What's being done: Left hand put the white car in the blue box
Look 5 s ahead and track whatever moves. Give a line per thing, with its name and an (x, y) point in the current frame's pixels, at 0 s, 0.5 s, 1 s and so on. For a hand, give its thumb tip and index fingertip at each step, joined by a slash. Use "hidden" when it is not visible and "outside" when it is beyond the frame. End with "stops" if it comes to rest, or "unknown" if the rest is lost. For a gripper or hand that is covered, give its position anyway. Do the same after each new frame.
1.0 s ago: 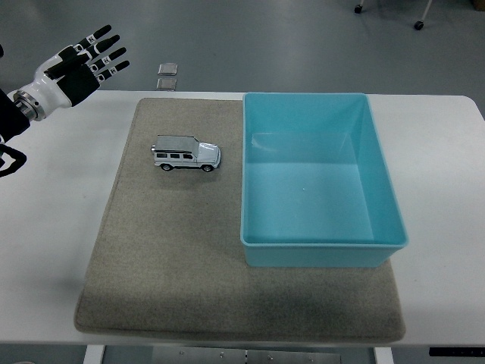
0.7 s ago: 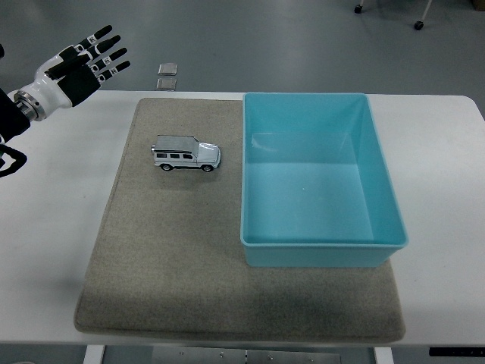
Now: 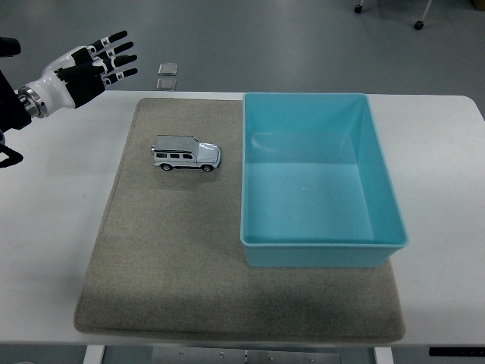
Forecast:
white toy car: (186, 153) (186, 153) (186, 153) (186, 153) (186, 153) (185, 154) (181, 144) (168, 111) (196, 79) (283, 115) (299, 143)
left robot hand: (103, 70)/(127, 33) (149, 106)/(154, 53) (173, 164)/(190, 103) (175, 171)/(196, 113) (178, 171)/(197, 127) (181, 160)/(195, 137) (178, 148)/(191, 129) (165, 114)/(178, 95) (192, 81)/(207, 61) (280, 117)/(296, 99) (297, 145)/(317, 117)

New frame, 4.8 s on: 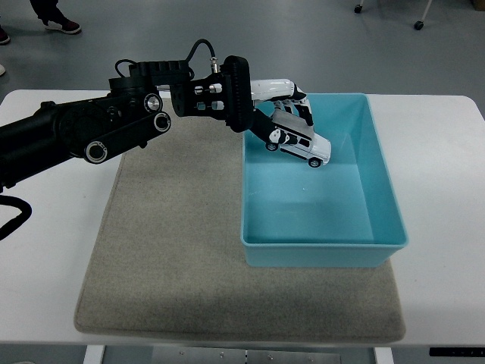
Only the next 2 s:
white toy car: (299, 139) (300, 150) (301, 157) stops
left robot hand: (296, 141)/(311, 125) (299, 150)/(325, 103) (284, 114)/(300, 54) (219, 51)/(226, 7) (158, 48)/(185, 15)

